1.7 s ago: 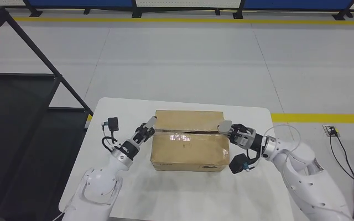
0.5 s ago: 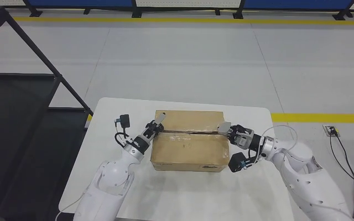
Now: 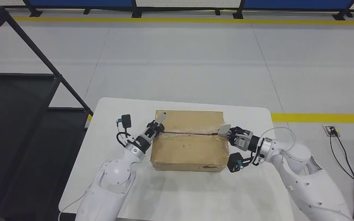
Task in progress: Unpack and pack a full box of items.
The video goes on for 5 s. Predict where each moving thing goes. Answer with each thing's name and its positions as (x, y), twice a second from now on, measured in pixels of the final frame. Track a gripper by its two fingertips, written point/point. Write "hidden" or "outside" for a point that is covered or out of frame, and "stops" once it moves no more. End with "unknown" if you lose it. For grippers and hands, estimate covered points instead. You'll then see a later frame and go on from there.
robot's right gripper: (217, 130)/(217, 130) (218, 134)/(218, 131) (220, 136)/(220, 130) (225, 134)/(226, 127) (210, 130)/(210, 129) (210, 131)/(209, 130) (206, 128)/(206, 127) (203, 122)/(203, 122) (200, 126)/(200, 125) (202, 123)/(202, 123) (203, 125)/(204, 125)

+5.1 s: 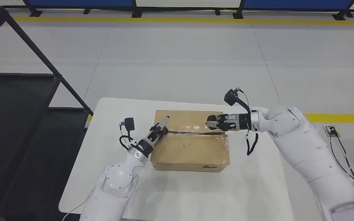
robot's left gripper: (163, 127)/(167, 117) (162, 128)/(166, 118) (162, 128)/(167, 118) (160, 127)/(164, 118) (139, 125)/(137, 115) (123, 129)/(116, 120) (115, 132)/(104, 123) (104, 137)/(90, 128) stops
robot's right gripper: (205, 123)/(205, 123) (207, 126)/(207, 126) (212, 131)/(212, 131) (212, 134)/(212, 134) (197, 136)/(197, 136) (187, 135)/(187, 135) (169, 134)/(169, 134) (153, 135)/(153, 135) (146, 135)/(146, 134) (145, 133)/(145, 133) (142, 135)/(142, 135)

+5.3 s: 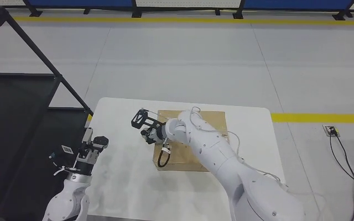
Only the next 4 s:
robot's left gripper: (103, 138)/(89, 129) (105, 138)/(91, 128) (111, 137)/(99, 126) (112, 137)/(101, 126) (114, 136)/(103, 125) (119, 134)/(110, 123) (123, 132)/(115, 121) (125, 131)/(118, 120) (127, 131)/(121, 120)
robot's right gripper: (142, 138)/(142, 137) (142, 130)/(142, 130) (157, 126)/(157, 126) (161, 123)/(161, 123) (167, 132)/(168, 132) (180, 131)/(180, 131) (191, 127)/(191, 127) (198, 128)/(198, 128) (202, 128)/(202, 128)

